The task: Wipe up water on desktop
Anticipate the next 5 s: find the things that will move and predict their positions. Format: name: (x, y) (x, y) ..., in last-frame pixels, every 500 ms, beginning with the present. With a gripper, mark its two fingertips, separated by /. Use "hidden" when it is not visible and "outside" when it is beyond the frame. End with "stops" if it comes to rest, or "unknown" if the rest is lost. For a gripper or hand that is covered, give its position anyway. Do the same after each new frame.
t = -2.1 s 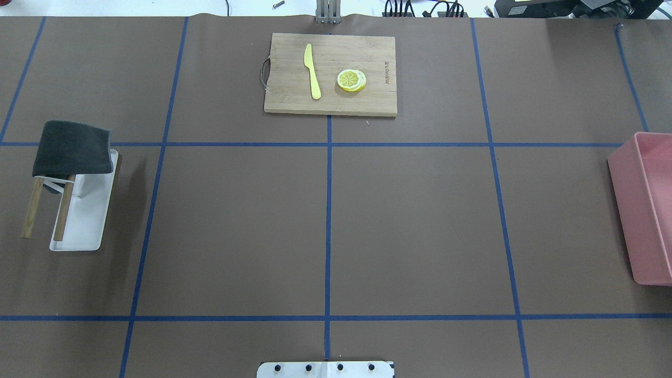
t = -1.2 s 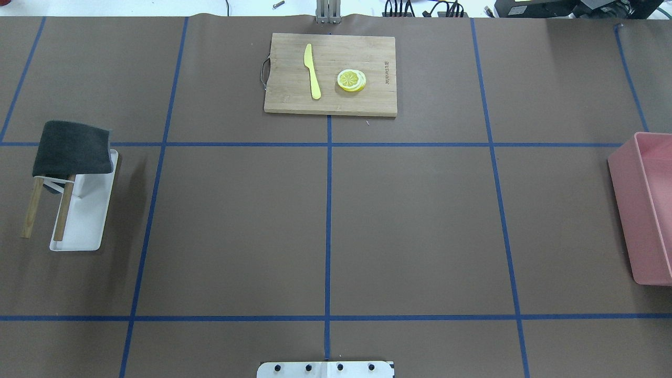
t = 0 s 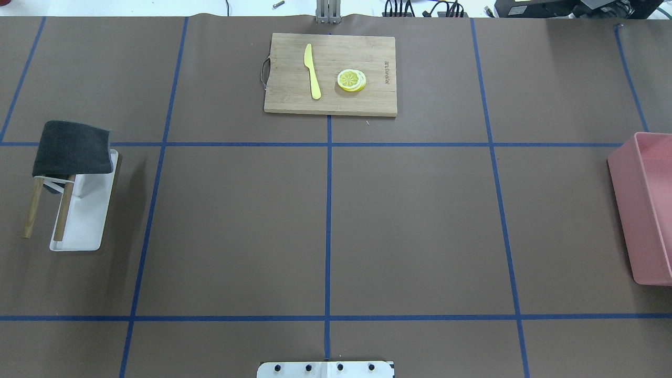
dark gray cloth: (71, 151) (71, 151) (71, 151) (71, 151) (71, 151) (71, 151) (71, 151) (72, 151) (74, 150) (56, 140) (33, 116)
robot's left gripper: outside outside outside outside outside/(29, 134) (19, 150)/(55, 141) (31, 151)/(54, 145) (38, 150)/(54, 145) (49, 149)/(51, 149) (35, 138)/(36, 137) (9, 104)/(10, 103)

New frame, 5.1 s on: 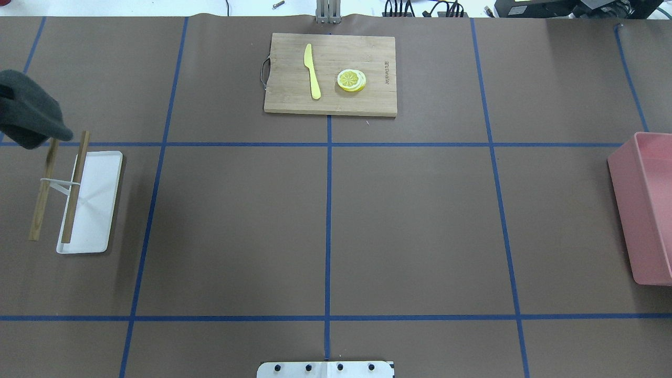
dark gray cloth: (28, 110) (114, 86) (203, 95) (255, 122) (304, 149) (332, 172) (346, 187) (347, 190) (348, 191) (352, 190) (395, 182)
robot's left gripper: (13, 91)/(14, 90) (96, 55)/(97, 54) (186, 70)/(187, 69) (252, 92)/(253, 90) (293, 128)/(294, 127) (327, 154)/(328, 152) (343, 166)/(344, 164) (343, 168)/(344, 167) (343, 168)/(344, 166) (326, 170)/(341, 147) (273, 140)/(297, 98)
robot's right gripper: outside outside (607, 92)/(639, 77) (478, 96)/(509, 80) (384, 165)/(414, 140) (357, 191)/(386, 163) (350, 198)/(380, 169) (352, 191)/(368, 175) (358, 183)/(359, 182) (360, 183)/(360, 182) (404, 176)/(405, 175)

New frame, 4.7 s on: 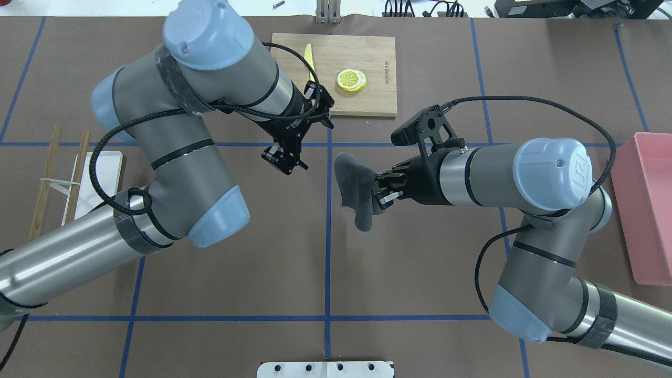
dark gray cloth: (356, 189) (420, 178) (487, 171) (519, 176) (497, 195) (462, 230) (440, 278) (453, 249) (491, 206) (520, 179) (504, 189)
robot's left gripper: (307, 161)/(327, 128) (249, 126)/(276, 85) (162, 99)/(200, 63) (104, 98)/(147, 68) (76, 93)/(122, 69) (70, 93)/(117, 71) (63, 90)/(112, 72) stops
robot's right gripper: (369, 183)/(370, 182) (430, 170)/(431, 169) (499, 159)/(500, 158) (527, 167)/(528, 166) (488, 195)/(489, 194) (452, 233)/(453, 233) (427, 281)/(428, 280) (455, 234)/(456, 233) (503, 186)/(504, 185) (530, 160)/(530, 159) (493, 185)/(493, 184)

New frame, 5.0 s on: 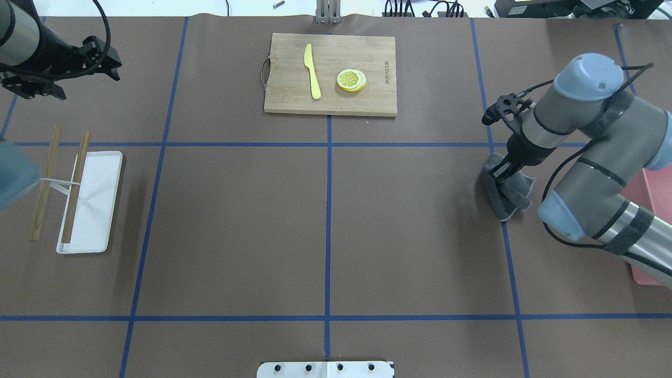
dark gray cloth: (506, 187) (460, 233) (442, 232) (436, 221) (464, 183) (522, 132) (626, 94) (658, 159) (666, 207) (664, 213) (664, 212)
robot's left gripper: (64, 92)/(114, 75) (62, 94)/(111, 77) (61, 92)/(110, 75) (64, 90)/(113, 73) (65, 89)/(114, 71) (64, 90)/(113, 72) (64, 90)/(113, 73) (63, 91)/(112, 74) (62, 92)/(111, 74) (61, 92)/(110, 74) (45, 89)/(97, 75)
robot's right gripper: (496, 182)/(497, 182) (445, 231)/(445, 230) (412, 253)/(413, 252) (442, 203)/(442, 203) (480, 164)/(481, 164) (517, 108)/(518, 108) (641, 77)/(642, 77) outside outside outside outside

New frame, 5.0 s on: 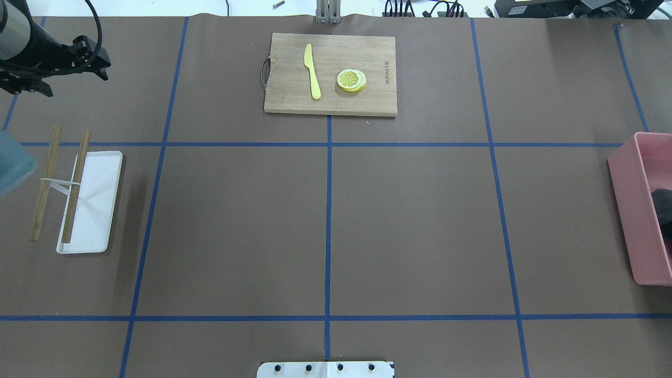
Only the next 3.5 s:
robot's left gripper: (49, 90)/(100, 75) outside/(5, 99) outside outside outside outside stops

